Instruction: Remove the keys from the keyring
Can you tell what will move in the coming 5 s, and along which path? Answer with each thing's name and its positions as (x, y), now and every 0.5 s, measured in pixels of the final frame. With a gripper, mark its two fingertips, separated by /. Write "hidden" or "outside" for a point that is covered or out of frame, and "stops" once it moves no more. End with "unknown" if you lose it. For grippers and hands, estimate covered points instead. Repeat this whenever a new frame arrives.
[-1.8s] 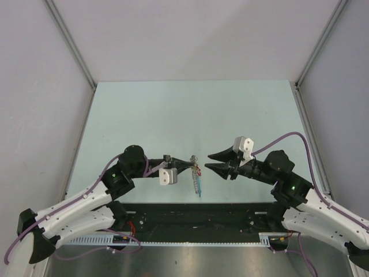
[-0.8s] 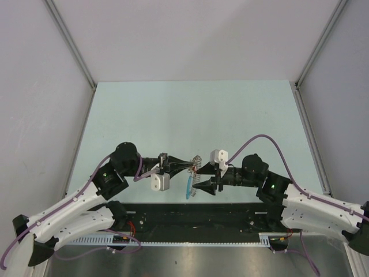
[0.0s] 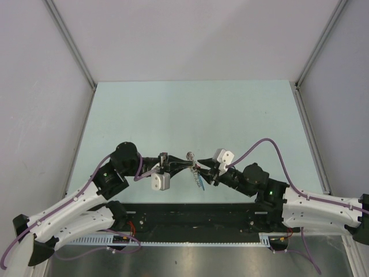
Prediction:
large metal keyring with blue grip: (195, 171) (199, 173) (192, 175) (191, 170) (192, 166) (195, 171) (192, 170) (194, 168) (197, 165) (198, 161) (200, 157)
key with red tag: (198, 168) (200, 168) (198, 168) (198, 166) (199, 165) (198, 166) (196, 167) (200, 161) (205, 155) stops
robot's left gripper: (193, 165)/(193, 165) (193, 164)/(193, 164) (193, 164)/(193, 164) (194, 164)/(194, 164) (194, 162)/(194, 162) (194, 159)/(194, 159) (195, 158)/(195, 158) (195, 155)/(195, 155) (198, 148)/(198, 148) (201, 148)/(201, 148) (205, 149)/(205, 149)
robot's right gripper: (194, 167)/(197, 161) (197, 167)/(199, 163) (197, 168)/(199, 164) (194, 169)/(197, 163) (198, 165)/(198, 165) (197, 167)/(197, 167) (196, 169)/(196, 169) (197, 166)/(197, 166) (205, 157)/(205, 157) stops

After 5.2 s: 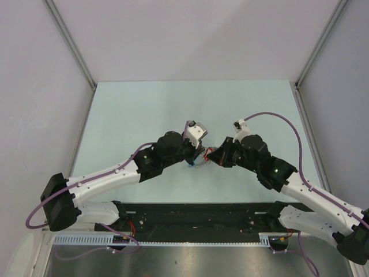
large metal keyring with blue grip: (199, 157) (205, 161) (203, 163) (217, 161) stops
key with red tag: (208, 154) (207, 155) (211, 156) (234, 149) (235, 149) hidden hidden hidden hidden (235, 149) (235, 149)
key with yellow tag: hidden (204, 157) (211, 152) (234, 144) (235, 144) hidden hidden hidden (235, 144) stops
robot's left gripper: (204, 148)/(204, 148) (204, 149)/(204, 149) (205, 149)/(205, 149) (202, 148)/(207, 152) (216, 152)/(223, 159) (227, 157)/(234, 164) (230, 156)/(237, 164) (228, 161)/(235, 167) (231, 166)/(231, 167) (215, 174)/(215, 174) (201, 158)/(207, 161)
robot's right gripper: (208, 155)/(208, 155) (207, 157)/(207, 157) (203, 162)/(203, 162) (222, 152)/(226, 152) (251, 142)/(256, 143) (272, 140)/(277, 142) (279, 142)/(284, 143) (281, 142)/(287, 144) (277, 143)/(283, 145) (258, 130)/(265, 133) (238, 145)/(243, 148)

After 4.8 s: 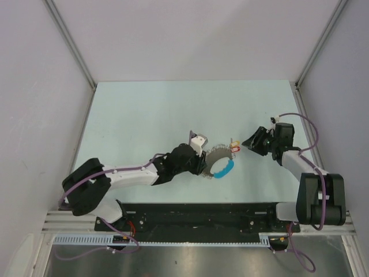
large metal keyring with blue grip: (217, 161) (217, 161) (217, 161) (217, 161) (208, 163) (204, 163) (202, 162) (200, 158) (200, 164) (200, 162) (200, 161)
key with red tag: (235, 149) (235, 149) (235, 148) (235, 148) (221, 144) (216, 143) (215, 143) (216, 140) (211, 164) (208, 161) (206, 161)
key with yellow tag: (235, 144) (235, 144) (235, 144) (235, 144) (221, 145) hidden hidden hidden (208, 164) (206, 160) (205, 159)
robot's left gripper: (203, 162)/(207, 165) (197, 151)/(204, 155) (195, 152)/(203, 157) (195, 153)/(202, 158) (202, 162)/(209, 168) (210, 165)/(218, 174) (210, 166)/(213, 169) (206, 165)/(209, 169) (207, 173)/(209, 177) (205, 173)/(207, 178) (205, 174)/(206, 179)
robot's right gripper: (243, 143)/(248, 146) (234, 146)/(240, 149) (233, 146)/(238, 148) (233, 146)/(233, 146) (221, 142)/(221, 142) (216, 143)/(216, 143) (216, 143)/(216, 143) (216, 141)/(216, 141) (198, 153)/(203, 150) (212, 151)/(217, 146) (209, 170)/(213, 162)

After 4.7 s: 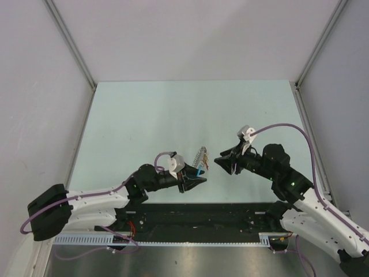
large metal keyring with blue grip: (200, 162) (199, 160) (199, 159) (197, 156) stops
key with red tag: (206, 163) (206, 159) (205, 156) (203, 153) stops
key with yellow tag: (205, 159) (205, 158) (204, 156) (203, 154) (203, 155) (201, 152) (202, 153) (201, 150) (202, 153) stops
robot's left gripper: (205, 174)/(206, 178) (205, 174)/(206, 179) (203, 172)/(205, 177) (202, 167)/(204, 172) stops
robot's right gripper: (215, 160)/(220, 154) (202, 173)/(206, 163) (198, 169)/(205, 159) (198, 164)/(203, 157) (200, 168)/(207, 158) (204, 168)/(212, 159) (201, 165)/(209, 155) (203, 163)/(211, 155) (208, 166)/(215, 157) (202, 167)/(209, 157) (200, 163)/(208, 154)

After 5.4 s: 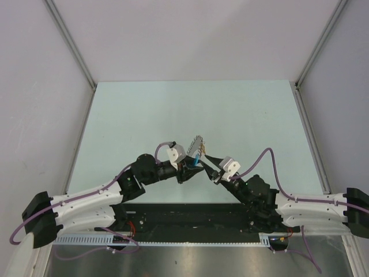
large metal keyring with blue grip: (196, 151) (196, 154) (196, 155) (197, 155) (198, 156) (198, 155) (200, 169) (204, 176) (207, 174) (205, 168) (208, 171)
key with red tag: (203, 149) (203, 151) (204, 152) (206, 152) (211, 151) (212, 150) (211, 158) (207, 162) (206, 160) (206, 157) (206, 156)
key with yellow tag: (202, 149) (202, 152) (203, 153) (203, 153) (209, 150) (211, 148) (209, 157) (205, 160) (204, 159) (205, 156) (205, 154)
robot's left gripper: (202, 163)/(204, 168) (202, 166)/(204, 170) (202, 166)/(204, 171) (202, 167)/(204, 172) (203, 167)/(206, 171) (201, 165)/(204, 171) (191, 155)/(196, 166) (197, 165)/(199, 172) (199, 167)/(201, 172) (201, 161)/(203, 166) (202, 158)/(204, 162)
robot's right gripper: (200, 159)/(205, 154) (206, 158)/(212, 152) (201, 161)/(209, 153) (202, 153)/(206, 150) (213, 149)/(213, 149) (212, 149)/(212, 149) (209, 157)/(209, 157) (206, 161)/(206, 161) (205, 158)/(205, 158) stops

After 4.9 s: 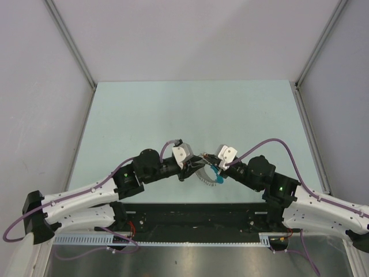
large metal keyring with blue grip: (208, 171) (207, 170) (205, 167) (205, 166) (207, 165) (205, 165) (201, 166) (201, 168) (201, 175) (200, 183) (202, 177)
key with red tag: (206, 156) (207, 155) (207, 153) (207, 152) (208, 152) (207, 152) (207, 153) (206, 158) (206, 170) (205, 179) (206, 175)
key with yellow tag: (205, 155) (205, 154) (205, 152) (206, 151) (206, 151) (206, 151) (204, 152) (203, 157) (203, 169) (204, 177) (208, 173)
robot's left gripper: (202, 159)/(205, 164) (199, 156)/(202, 160) (194, 159)/(197, 164) (200, 159)/(202, 164) (203, 157)/(206, 161) (202, 153)/(205, 157) (204, 153)/(204, 153) (203, 155)/(203, 155) (204, 164)/(204, 164) (204, 172)/(204, 172) (207, 168)/(207, 168)
robot's right gripper: (205, 156)/(205, 156) (206, 155)/(206, 155) (206, 153)/(206, 153) (207, 151)/(207, 151) (207, 151)/(207, 151) (206, 151)/(206, 151) (207, 152)/(207, 152) (206, 159)/(211, 152) (214, 169)/(219, 161) (209, 181)/(212, 173) (209, 184)/(212, 175)

